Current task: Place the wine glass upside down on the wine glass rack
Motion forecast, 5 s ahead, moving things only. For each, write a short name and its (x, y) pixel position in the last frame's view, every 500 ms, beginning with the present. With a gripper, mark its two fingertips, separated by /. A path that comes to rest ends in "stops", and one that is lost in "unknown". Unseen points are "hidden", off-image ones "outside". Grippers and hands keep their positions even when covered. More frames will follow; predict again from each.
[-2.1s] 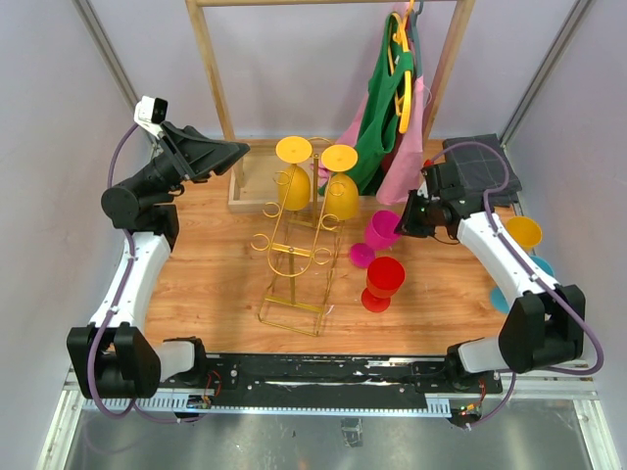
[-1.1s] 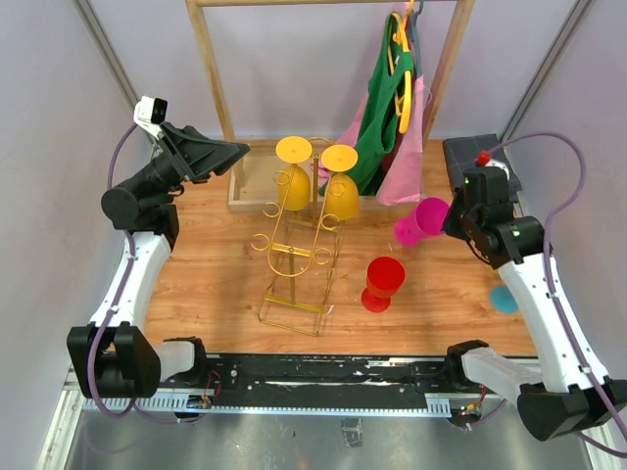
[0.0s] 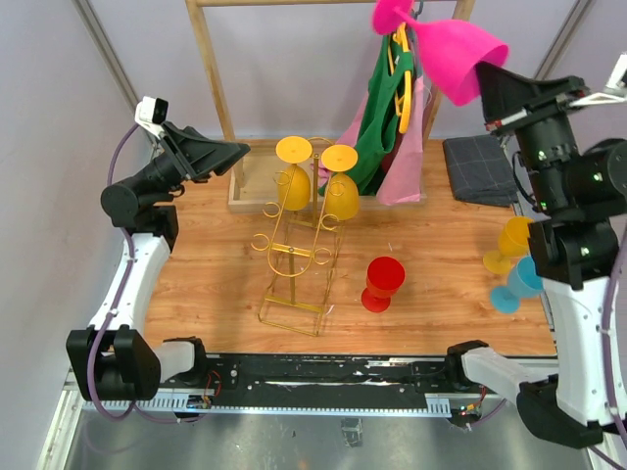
pink wine glass: (449, 51) (369, 65) (342, 95) (314, 114) (302, 114) (298, 111) (295, 113) (281, 101) (275, 94) (253, 86) (231, 103)
robot's left gripper: (247, 146)/(238, 143) (239, 139)/(223, 140) (247, 125)/(227, 124) (248, 123)/(226, 124) (239, 128)/(217, 131) (236, 128)/(222, 131) (229, 131)/(229, 131) (217, 125)/(217, 125) (205, 122)/(205, 122) (218, 95)/(218, 95) (217, 106)/(217, 106)
robot's right gripper: (478, 61)/(479, 61) (382, 66)/(382, 66) (356, 90)/(355, 89) (325, 109)/(324, 109) (313, 108)/(312, 108) (308, 107)/(307, 107) (303, 109)/(302, 109) (309, 108)/(297, 110) (343, 109)/(329, 111) (368, 132)/(353, 126) (365, 138)/(352, 133)

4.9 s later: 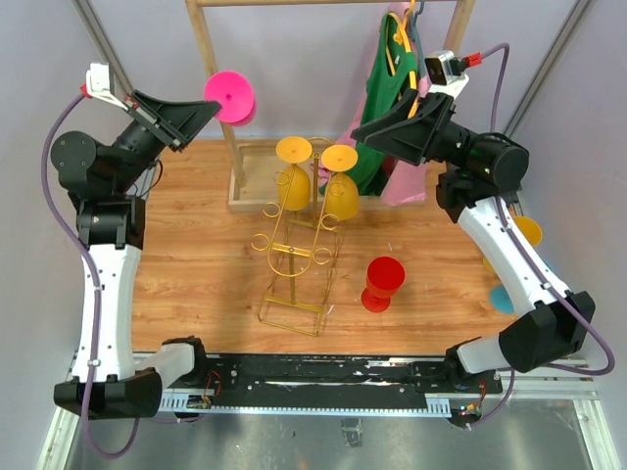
pink wine glass: (230, 98) (238, 143) (251, 166) (264, 173) (273, 180) (276, 184) (280, 192) (281, 196) stops
robot's left gripper: (216, 101)/(216, 101) (227, 146)/(227, 146) (244, 157)/(244, 157) (255, 164)/(255, 164) (265, 170)/(265, 170) (269, 174)/(269, 174) (273, 183)/(273, 183) (272, 187)/(275, 183) (269, 192)/(275, 183) (255, 179)/(263, 171) (247, 179)/(256, 172)
robot's right gripper: (365, 138)/(352, 132) (362, 139)/(352, 134) (360, 139)/(350, 136) (360, 139)/(350, 136) (359, 139)/(350, 136) (356, 138)/(347, 136) (355, 138)/(347, 136) (352, 145)/(345, 143) (362, 201)/(366, 196) (387, 253)/(400, 250) (395, 276)/(410, 272)

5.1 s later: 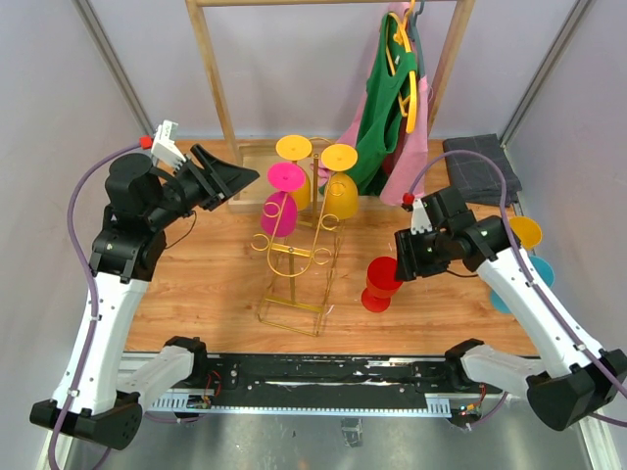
red wine glass: (382, 284) (383, 286) (387, 281) (402, 252) (414, 203) (385, 150) (359, 124) (364, 126) (359, 131) (328, 138) (303, 137)
robot's left gripper: (248, 179)/(257, 172) (248, 180)/(257, 173) (245, 181)/(254, 173) (246, 182)/(255, 174) (249, 185)/(256, 177) (251, 179)/(256, 171) (249, 159)/(248, 152) (259, 145)/(251, 138) (257, 140)/(242, 135) (250, 153)/(227, 148) (237, 160)/(216, 161)
robot's right gripper: (396, 278)/(411, 274) (398, 280)/(407, 277) (402, 276)/(404, 275) (426, 243)/(428, 242) (445, 198)/(447, 198) (416, 144)/(417, 143) (383, 122)/(384, 122) (379, 111)/(378, 111) (371, 131)/(370, 131) (331, 133)/(330, 133) (308, 134)/(307, 134)

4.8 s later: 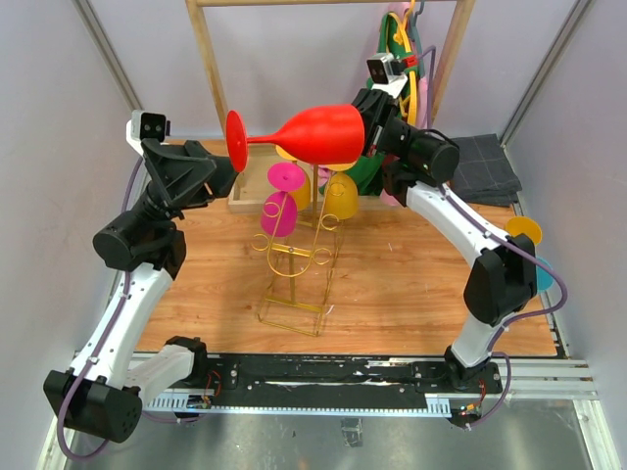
red wine glass: (308, 135) (293, 142) (282, 131) (273, 118) (263, 95) (238, 82) (229, 142) (244, 183) (253, 200) (256, 210) (259, 215)
robot's left gripper: (241, 159)/(217, 159) (229, 163)/(225, 163) (225, 160)/(225, 160) (206, 153)/(206, 153) (216, 117)/(216, 117) (227, 90)/(227, 90) (225, 154)/(225, 154) (243, 186)/(243, 186) (249, 201)/(249, 201) (251, 209)/(251, 209) (255, 212)/(255, 212)
robot's right gripper: (315, 132)/(314, 131) (302, 138)/(301, 137) (305, 139)/(297, 137) (329, 141)/(312, 134) (360, 174)/(354, 155) (363, 194)/(362, 176) (356, 191)/(356, 176) (346, 184)/(347, 171) (340, 179)/(341, 168) stops

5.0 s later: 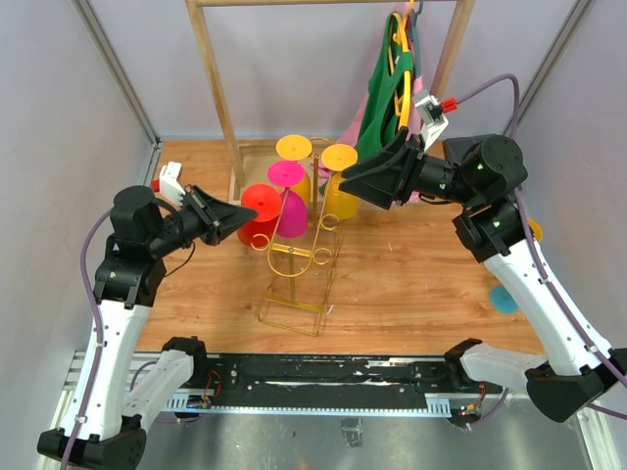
red wine glass: (259, 215) (265, 217) (268, 220) (268, 224) (271, 226) (274, 229) stops
robot's left gripper: (255, 212)/(255, 212) (260, 214)/(260, 214) (262, 215)/(262, 215) (262, 219)/(262, 219) (263, 226)/(265, 221) (260, 230)/(264, 219) (232, 213)/(241, 205) (214, 216)/(227, 209) (225, 211)/(239, 205) (236, 206)/(250, 201) (237, 204)/(251, 199)
robot's right gripper: (340, 183)/(342, 172) (340, 184)/(341, 173) (339, 184)/(340, 173) (339, 185)/(340, 174) (341, 188)/(343, 177) (345, 185)/(347, 174) (371, 170)/(383, 163) (442, 182)/(463, 185) (496, 201)/(517, 209) (513, 213)/(532, 222) (504, 219)/(521, 227)

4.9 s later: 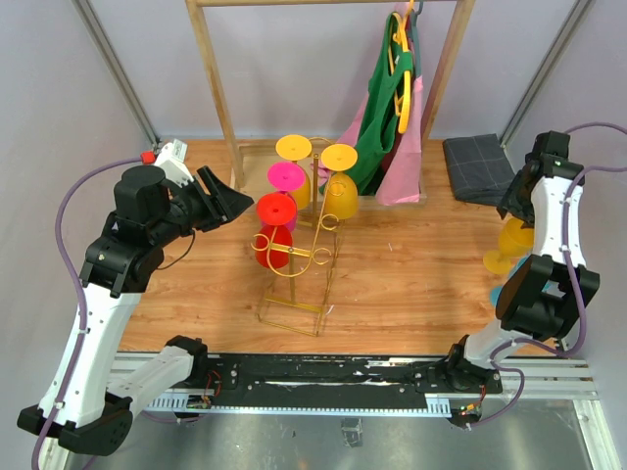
yellow wine glass: (514, 243) (514, 243) (511, 244) (514, 212) (513, 131) (494, 41) (427, 53) (368, 104) (339, 122) (322, 133) (319, 135)
robot's left gripper: (237, 204)/(251, 199) (238, 204)/(252, 199) (238, 205)/(252, 199) (238, 204)/(251, 198) (242, 198)/(254, 192) (254, 181)/(263, 173) (289, 159)/(284, 152) (284, 148)/(264, 143) (271, 149)/(247, 151) (264, 145)/(252, 146) (256, 146)/(256, 146)
robot's right gripper: (506, 218)/(523, 226) (499, 223)/(510, 229) (501, 228)/(502, 229) (507, 206)/(509, 207) (510, 132)/(511, 132) (496, 47)/(496, 46) (446, 60)/(444, 60) (390, 114)/(389, 113) (363, 130)/(361, 129) (352, 140)/(351, 139) (349, 142)/(348, 141)

